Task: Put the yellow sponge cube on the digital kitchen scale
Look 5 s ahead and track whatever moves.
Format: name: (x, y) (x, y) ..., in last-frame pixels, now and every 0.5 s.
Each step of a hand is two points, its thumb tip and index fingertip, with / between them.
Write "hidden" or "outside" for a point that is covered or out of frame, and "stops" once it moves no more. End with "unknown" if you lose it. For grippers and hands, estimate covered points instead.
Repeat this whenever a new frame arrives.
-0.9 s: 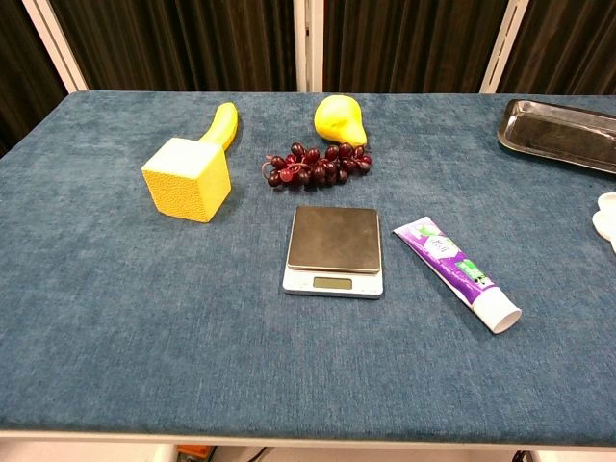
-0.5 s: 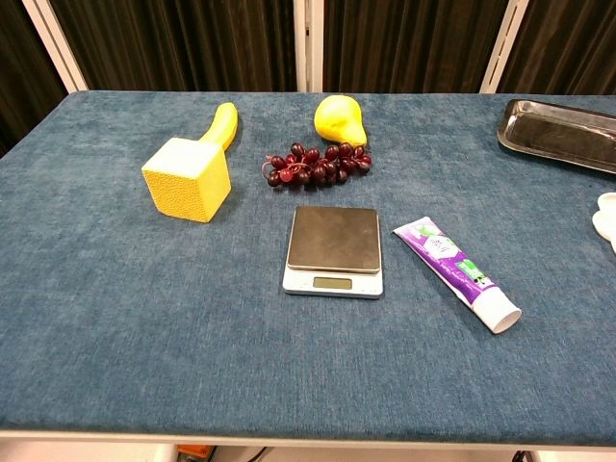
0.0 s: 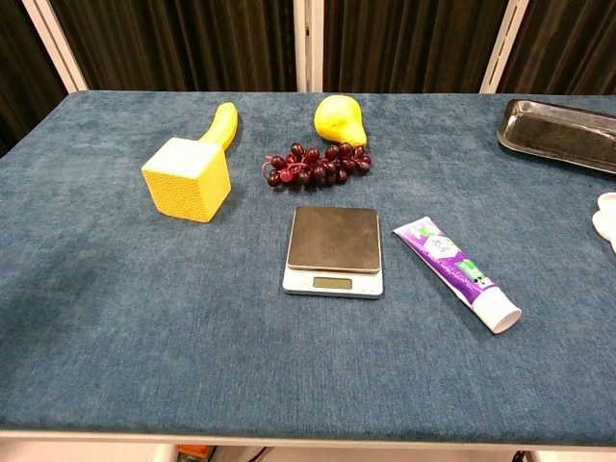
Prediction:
yellow sponge cube: (187, 179) (187, 179) (187, 179) (187, 179) (187, 179) (187, 179) (187, 179) (187, 179) (187, 179) (188, 181) (244, 151)
five-fingered robot hand: outside (127, 350)/(213, 238) (207, 345)/(281, 244) (233, 342)/(302, 247) (240, 351)/(309, 257) (245, 357)/(311, 263) (221, 277)/(279, 163) (175, 211)/(213, 107) (171, 195)/(204, 108) (184, 195)/(214, 144) (241, 171)/(273, 107)

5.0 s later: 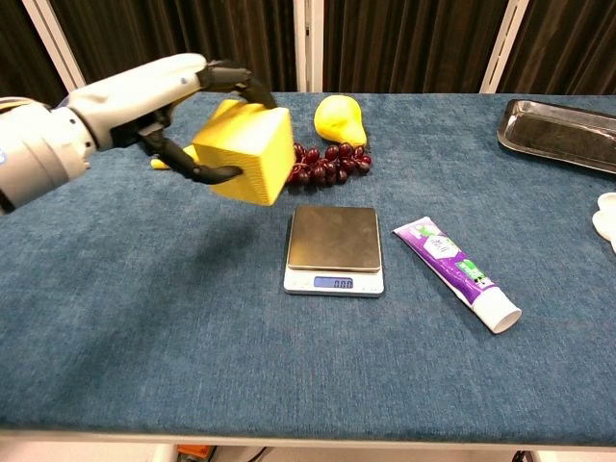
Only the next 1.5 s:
yellow sponge cube: (244, 151) (326, 197) (332, 204) (334, 207)
five-fingered robot hand: (241, 171)/(273, 107) (325, 221)/(360, 154) (323, 216)/(359, 129) (230, 187)/(271, 81)

